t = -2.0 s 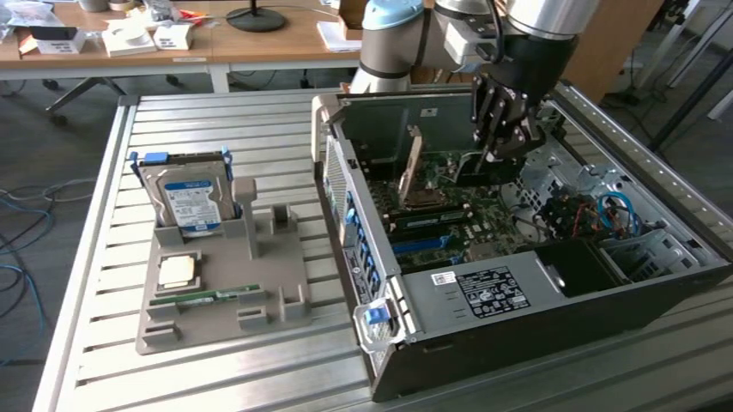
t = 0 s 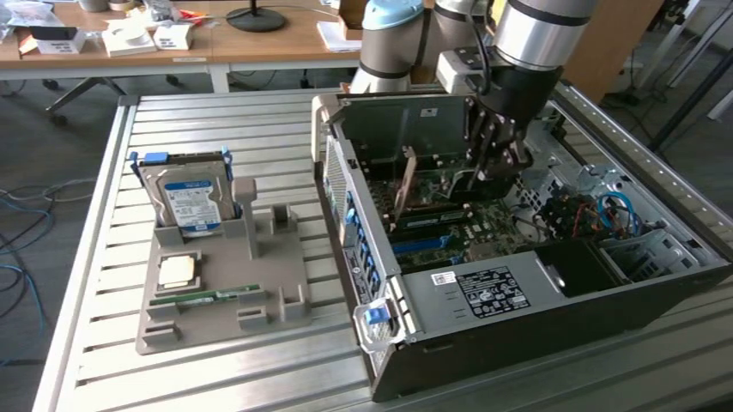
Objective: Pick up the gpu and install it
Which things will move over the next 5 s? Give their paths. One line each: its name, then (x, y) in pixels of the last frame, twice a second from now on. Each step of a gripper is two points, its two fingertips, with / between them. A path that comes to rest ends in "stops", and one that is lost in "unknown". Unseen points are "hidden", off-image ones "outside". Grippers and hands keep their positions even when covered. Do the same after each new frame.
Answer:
graphics card with metal bracket: (455, 187) (453, 189) (452, 191) (451, 194) (449, 196) (448, 198) (447, 200) (446, 202) (445, 203) stops
gripper: (471, 177)/(476, 186) (470, 180)/(475, 189) (469, 183)/(473, 192) (468, 185)/(472, 194) (466, 186)/(471, 194) (464, 187)/(469, 195) (466, 189)/(470, 198) (462, 190)/(467, 199) (460, 192)/(465, 201) (459, 196)/(463, 205) (456, 197)/(460, 206)

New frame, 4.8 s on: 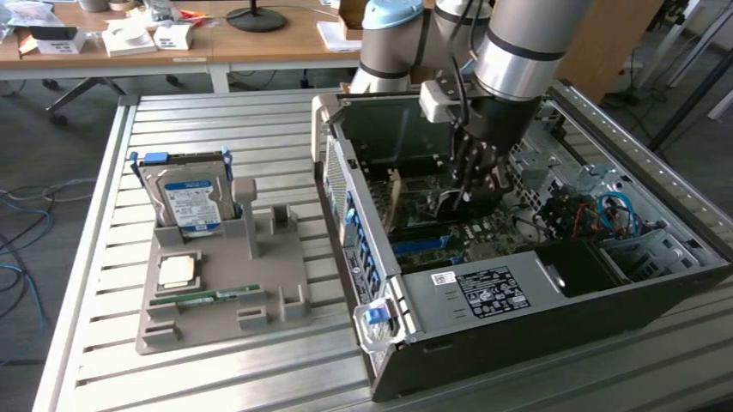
graphics card with metal bracket: (442, 206) (441, 209) (439, 211) (437, 213) (435, 215) (434, 217) stops
gripper: (458, 196)/(462, 205) (455, 198)/(459, 207) (454, 202)/(458, 211) (452, 204)/(457, 213) (449, 205)/(453, 214) (447, 208)/(451, 217) (445, 209)/(449, 218) stops

